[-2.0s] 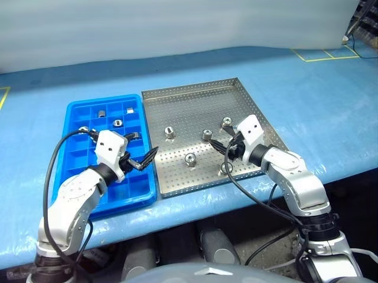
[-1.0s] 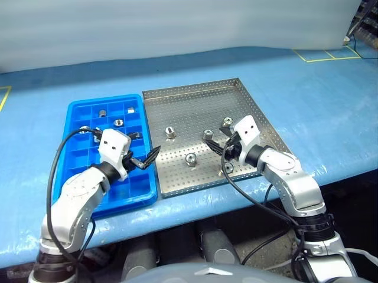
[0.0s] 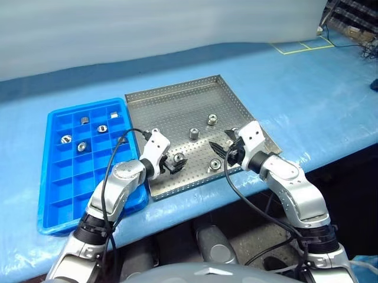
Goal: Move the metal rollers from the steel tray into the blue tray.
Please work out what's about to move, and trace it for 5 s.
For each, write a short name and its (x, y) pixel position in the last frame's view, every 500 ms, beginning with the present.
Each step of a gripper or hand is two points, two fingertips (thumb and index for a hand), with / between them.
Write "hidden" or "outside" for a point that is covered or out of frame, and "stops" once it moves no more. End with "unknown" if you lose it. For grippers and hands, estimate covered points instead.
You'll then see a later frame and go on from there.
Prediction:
metal roller: (179, 159) (175, 154) (175, 151) (176, 150) (176, 148) (175, 147) (177, 147) (171, 130) (86, 136) (86, 145) hidden
metal roller: (156, 133) (153, 134) (154, 134) hidden hidden hidden hidden (155, 133) (172, 132) (184, 131) (184, 131)
metal roller: (194, 134) (191, 134) (192, 134) (193, 134) (194, 134) (194, 134) (193, 134) (194, 134) (210, 135) hidden hidden
metal roller: (215, 165) (213, 164) (213, 165) hidden hidden hidden hidden hidden hidden hidden (235, 176)
metal roller: (236, 133) (233, 131) hidden hidden hidden (236, 132) (235, 132) (235, 133) (253, 139) (266, 146) (266, 145)
blue compartment tray: (90, 163) (87, 165) (87, 165) (88, 165) (88, 164) (88, 163) (86, 165) (87, 163) (106, 153) (122, 146) (121, 146)
left gripper: (167, 154)/(188, 159) (170, 155)/(182, 159) (168, 150)/(178, 156) (169, 149)/(179, 154) (169, 147)/(180, 152) (170, 144)/(181, 149) (171, 145)/(183, 149) (165, 129)/(179, 131) (80, 133)/(96, 131) (80, 143)/(94, 144) (121, 104)/(148, 106)
right gripper: (209, 141)/(224, 131) (207, 141)/(222, 130) (198, 148)/(211, 137) (195, 148)/(210, 137) (194, 148)/(208, 137) (193, 149)/(207, 137) (192, 149)/(206, 138) (187, 156)/(198, 145) (178, 159)/(189, 146) (175, 158)/(187, 145) (182, 156)/(193, 143)

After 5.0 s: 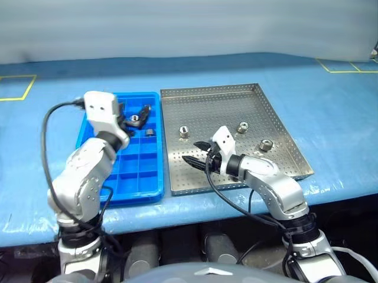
metal roller: hidden (80, 159) (66, 169) (64, 170) (63, 171) hidden hidden (96, 150) (90, 154) (78, 162) (41, 190)
metal roller: (184, 131) (170, 132) (158, 134) hidden (173, 136) (137, 143) (109, 166) (88, 185) (81, 189) (70, 199) (41, 233)
metal roller: hidden (208, 135) (196, 134) (194, 134) (194, 134) (194, 134) (210, 136) (223, 137) (218, 137) (207, 136) (185, 129)
metal roller: (235, 176) hidden hidden hidden hidden hidden hidden hidden hidden hidden (198, 162)
metal roller: (266, 145) (250, 139) (237, 133) (236, 133) (236, 133) (235, 133) (252, 140) (266, 146) (262, 144) hidden (214, 127)
blue compartment tray: (121, 146) (103, 154) (90, 162) (88, 163) (87, 163) (87, 163) (106, 154) (120, 146) (115, 149) (101, 155) (66, 180)
left gripper: (121, 104)/(148, 106) (157, 125)/(175, 131) (155, 131)/(171, 137) (162, 132)/(174, 137) (169, 131)/(182, 136) (133, 140)/(149, 144) (105, 162)/(121, 166) (80, 180)/(104, 182) (134, 145)/(157, 149) (177, 119)/(198, 124) (181, 126)/(197, 133)
right gripper: (182, 156)/(193, 143) (188, 156)/(201, 144) (190, 156)/(204, 145) (191, 152)/(206, 141) (192, 152)/(206, 141) (174, 169)/(183, 152) (170, 168)/(179, 151) (167, 167)/(175, 149) (186, 158)/(197, 143) (205, 150)/(220, 137) (209, 150)/(227, 140)
human hand: outside outside (374, 226)/(371, 222) (312, 179)/(309, 173) (298, 173)/(295, 165) (297, 174)/(294, 165) (313, 189)/(313, 180) (326, 202)/(328, 192) (331, 188)/(327, 179) (294, 142)/(290, 136) (193, 127)/(181, 122)

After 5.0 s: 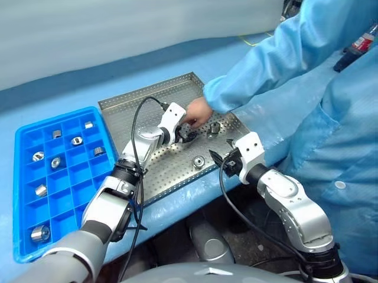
metal roller: (185, 129) (182, 130) (175, 107) hidden (145, 146) (142, 145) (142, 145) (147, 142) (147, 136) (119, 150) (102, 167)
metal roller: (198, 162) (196, 162) (197, 162) (200, 162) (203, 162) (201, 162) (200, 162) (201, 162) (201, 162) (208, 164) (224, 169)
metal roller: (214, 127) (211, 127) (213, 127) (217, 128) (220, 129) (218, 129) (216, 128) (217, 128) (217, 128) (228, 131) (248, 138)
blue compartment tray: (66, 180) (63, 183) (64, 181) (69, 178) (73, 176) (70, 177) (68, 179) (68, 179) (70, 177) (81, 169) (101, 155)
left gripper: (181, 126)/(197, 133) (177, 128)/(190, 136) (165, 132)/(186, 138) (152, 135)/(174, 142) (148, 124)/(170, 133) (141, 136)/(158, 143) (138, 142)/(151, 149) (144, 138)/(157, 144) (144, 131)/(158, 137) (116, 146)/(132, 149) (96, 164)/(114, 166)
right gripper: (209, 150)/(227, 140) (209, 149)/(226, 139) (206, 148)/(223, 138) (205, 148)/(221, 137) (203, 146)/(220, 136) (205, 150)/(223, 141) (204, 145)/(221, 136) (204, 145)/(221, 136) (199, 148)/(215, 138) (193, 147)/(207, 134) (187, 149)/(201, 135)
human hand: (193, 127)/(181, 122) (195, 130)/(179, 121) (172, 119)/(161, 111) (160, 133)/(153, 130) (279, 133)/(276, 126) (282, 140)/(278, 129) (280, 139)/(276, 128) (280, 139)/(276, 128) (282, 139)/(278, 129) (293, 146)/(290, 136) (316, 161)/(313, 150)

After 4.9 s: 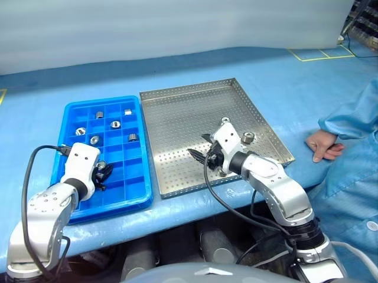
metal roller: hidden hidden (76, 159) hidden hidden hidden (78, 158) (82, 156) (84, 154) (92, 152) (96, 150)
metal roller: hidden hidden hidden hidden hidden hidden (67, 197) (71, 195) (74, 194) (82, 191) (88, 189)
metal roller: (102, 166) (104, 169) (93, 171) (92, 172) (92, 174) (91, 176) (91, 177) (98, 173) (100, 172) (107, 169) (115, 167)
metal roller: (224, 169) (225, 170) (225, 170) (227, 171) (227, 171) (226, 171) (227, 171) (230, 173) (231, 173) (233, 174) (234, 175)
metal roller: (248, 137) (250, 138) (250, 139) (252, 140) (251, 139) (251, 139) (252, 139) (256, 141) (257, 141) (260, 143) (261, 144)
blue compartment tray: (101, 156) (103, 154) (101, 154) (103, 153) (102, 154) (102, 154) (102, 155) (106, 153) (109, 153) (115, 150) (119, 149)
left gripper: (96, 163)/(113, 165) (96, 167)/(115, 169) (80, 163)/(102, 164) (84, 151)/(112, 152) (73, 154)/(100, 155) (58, 166)/(85, 167) (48, 174)/(76, 175) (56, 169)/(85, 164) (58, 167)/(88, 160) (67, 163)/(95, 157) (72, 159)/(97, 152)
right gripper: (187, 149)/(201, 135) (188, 149)/(202, 136) (191, 148)/(204, 136) (193, 148)/(207, 136) stops
human hand: (315, 161)/(312, 150) (317, 163)/(314, 151) (318, 163)/(315, 152) (321, 165)/(318, 153) (320, 165)/(317, 153) (320, 165)/(317, 153) (321, 165)/(318, 153) (324, 168)/(321, 156) (326, 169)/(323, 157) (329, 172)/(327, 160) (330, 173)/(328, 162)

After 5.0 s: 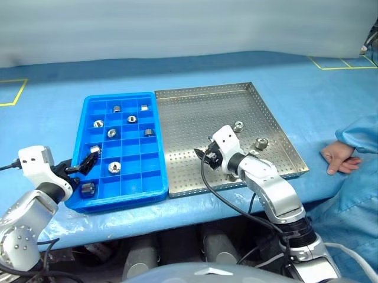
metal roller: (96, 150) (93, 152) hidden (67, 169) (65, 170) (65, 170) hidden hidden hidden (90, 154) (104, 146)
metal roller: (88, 189) (86, 190) hidden (64, 210) (63, 212) (63, 212) hidden hidden hidden (83, 192) (95, 182)
metal roller: (115, 167) (109, 171) (109, 173) hidden hidden hidden (92, 185) (96, 182) (102, 177) (108, 173) (122, 166)
metal roller: (234, 175) (233, 174) (232, 172) (223, 167) (221, 166) (193, 144) (181, 146) (174, 143) (165, 135) (157, 128) (138, 137)
metal roller: (261, 144) (259, 143) (257, 141) (236, 133) hidden (234, 132) (236, 133) (241, 135) (249, 138) (256, 141) (272, 150)
blue compartment tray: (119, 149) (116, 149) (113, 151) (92, 162) (90, 164) (90, 164) (91, 162) (97, 159) (104, 155) (112, 152) (129, 145)
left gripper: (72, 159)/(97, 152) (68, 150)/(93, 146) (142, 124)/(163, 136) (174, 124)/(194, 142) (176, 134)/(196, 150) (174, 136)/(193, 151) (133, 126)/(156, 138) (113, 131)/(139, 140) (96, 142)/(124, 149) (79, 152)/(109, 157) (75, 165)/(106, 169)
right gripper: (194, 149)/(209, 137) (194, 147)/(209, 136) (212, 150)/(227, 141) (220, 165)/(232, 155) (216, 165)/(228, 156) (213, 167)/(226, 154) (194, 155)/(206, 144) (176, 148)/(189, 138) (161, 139)/(173, 130) (146, 131)/(157, 121) (126, 139)/(135, 130)
human hand: (330, 173)/(328, 162) (328, 172)/(326, 160) (325, 169)/(322, 157) (296, 148)/(292, 143) (222, 158)/(213, 149) (193, 139)/(187, 136) (187, 137)/(177, 131) (232, 137)/(227, 135) (276, 160)/(272, 153) (320, 182)/(317, 170) (342, 202)/(341, 187)

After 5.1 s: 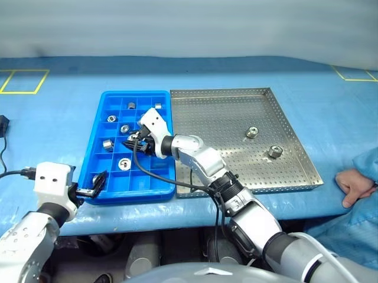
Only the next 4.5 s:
metal roller: (108, 144) (108, 144) hidden hidden hidden (73, 165) hidden (81, 158) (90, 153) (98, 149)
metal roller: (98, 180) (99, 180) hidden hidden hidden hidden (68, 205) (77, 199) (84, 192) (89, 187)
metal roller: (125, 165) (125, 164) (126, 163) hidden hidden hidden (94, 182) (102, 176) (110, 172) (116, 169)
metal roller: (133, 140) (143, 140) (142, 146) (131, 150) (121, 154) (112, 158) (112, 157) (121, 153) (163, 155) (212, 159)
metal roller: (275, 152) (276, 152) (277, 153) (264, 147) (250, 140) (240, 136) (179, 139) (130, 160) (125, 175) (132, 183)
blue compartment tray: (132, 144) (133, 144) (134, 143) (121, 149) (108, 155) (97, 159) (97, 159) (106, 154) (114, 151) (121, 148)
left gripper: (75, 168)/(106, 171) (80, 167)/(111, 171) (119, 139)/(145, 146) (132, 137)/(156, 146) (144, 135)/(167, 146) (155, 134)/(175, 146) (106, 135)/(132, 146) (72, 146)/(102, 151) (72, 147)/(101, 152) (77, 148)/(106, 152)
right gripper: (122, 142)/(130, 133) (132, 143)/(142, 134) (168, 127)/(182, 114) (191, 130)/(205, 120) (214, 133)/(229, 127) (233, 136)/(247, 132) (165, 140)/(177, 131) (114, 162)/(125, 153) (108, 177)/(119, 167) (111, 185)/(123, 172)
human hand: (346, 206)/(344, 191) (346, 207)/(346, 192) (348, 208)/(347, 193) (335, 195)/(333, 181) (322, 182)/(319, 168) (311, 172)/(308, 159) (312, 172)/(308, 159) (156, 124)/(152, 121) (178, 139)/(171, 137) (222, 148)/(218, 146)

